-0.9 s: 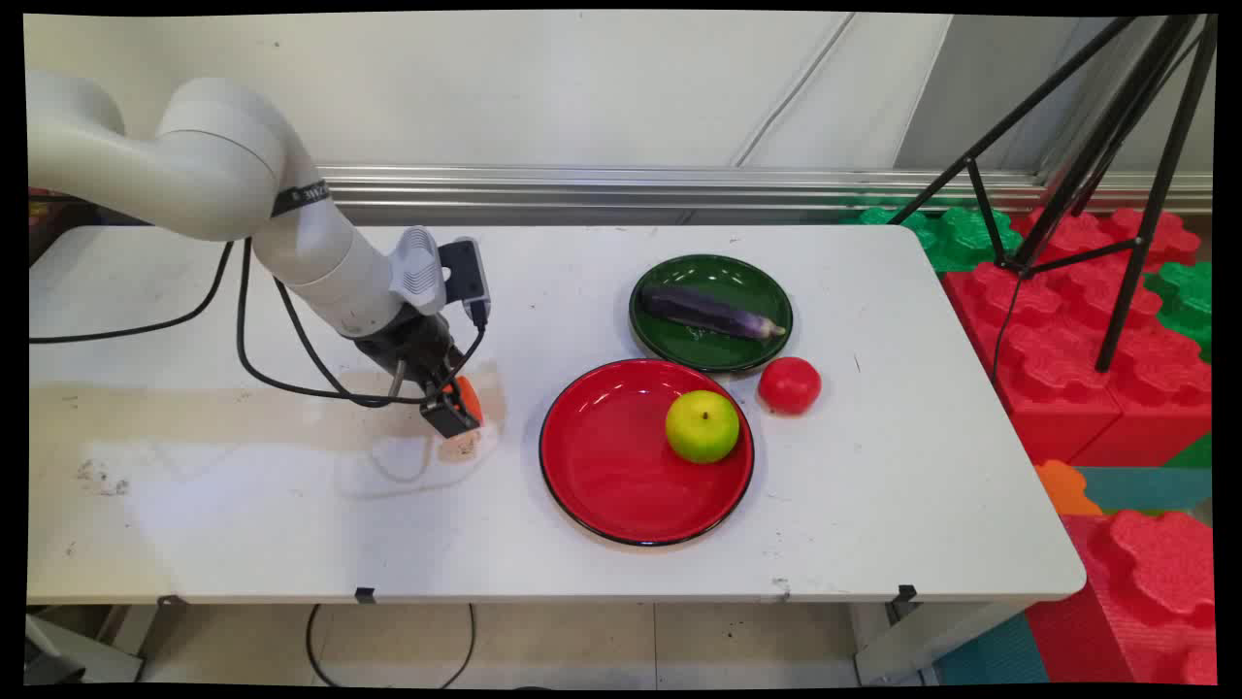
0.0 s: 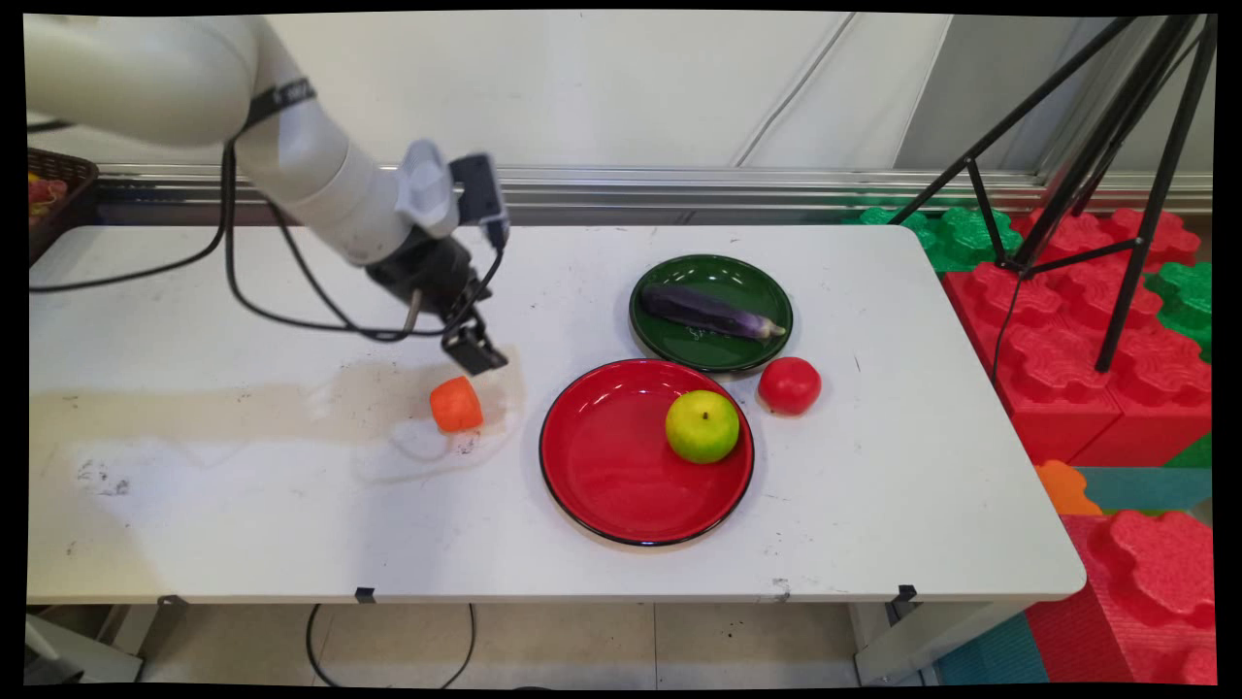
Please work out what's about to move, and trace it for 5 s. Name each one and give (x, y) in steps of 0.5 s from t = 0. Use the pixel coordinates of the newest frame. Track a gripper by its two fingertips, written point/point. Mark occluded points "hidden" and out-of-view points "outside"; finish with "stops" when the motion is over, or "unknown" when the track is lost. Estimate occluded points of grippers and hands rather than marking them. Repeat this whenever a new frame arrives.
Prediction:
purple eggplant: (708, 313) (708, 313) (708, 313) (708, 313) (708, 313) (708, 308) (707, 304) (706, 296) (689, 247) (617, 219) (559, 236)
robot gripper: (491, 369)/(483, 324) (552, 318)/(543, 275) (627, 305)/(619, 264) (683, 312)/(677, 269) (707, 326)/(705, 283) (707, 323)/(706, 287) (704, 318)/(703, 288) (700, 309)/(700, 286) (683, 261)/(680, 237) (622, 230)/(614, 209) (568, 248)/(556, 227)

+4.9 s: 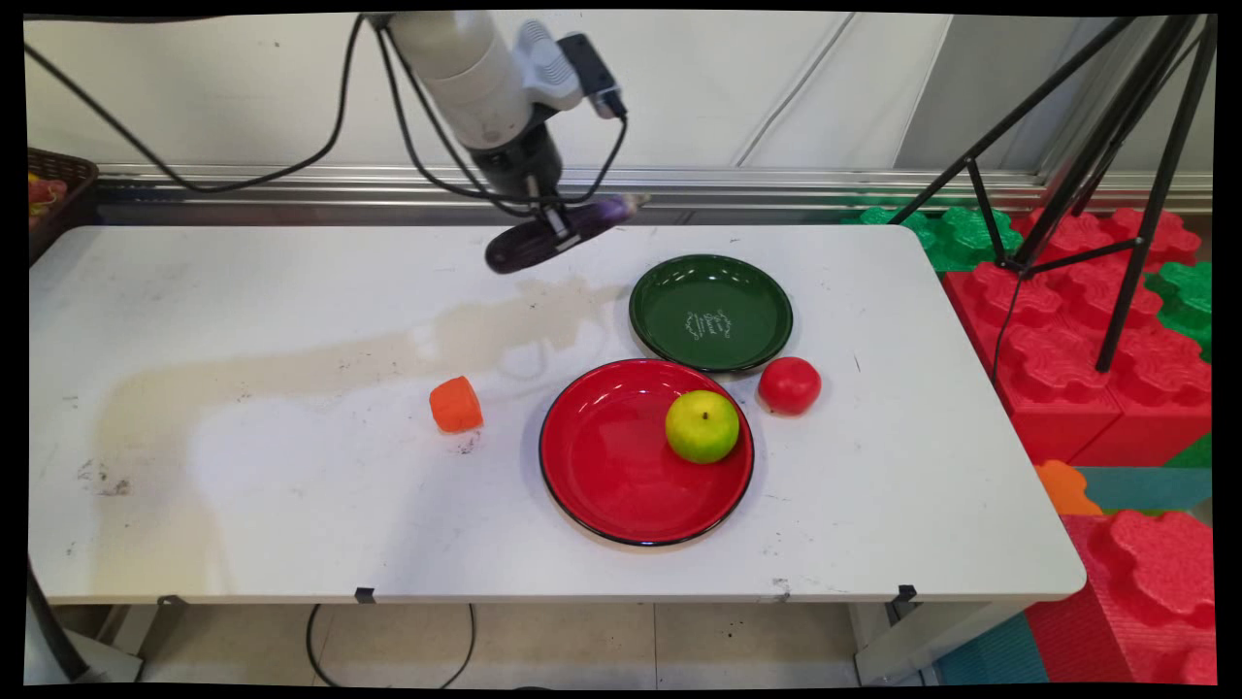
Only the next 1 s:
purple eggplant: (559, 233) (556, 260) (554, 286)
robot gripper: (569, 245)/(557, 223) (568, 268)/(554, 249) (567, 292)/(550, 275)

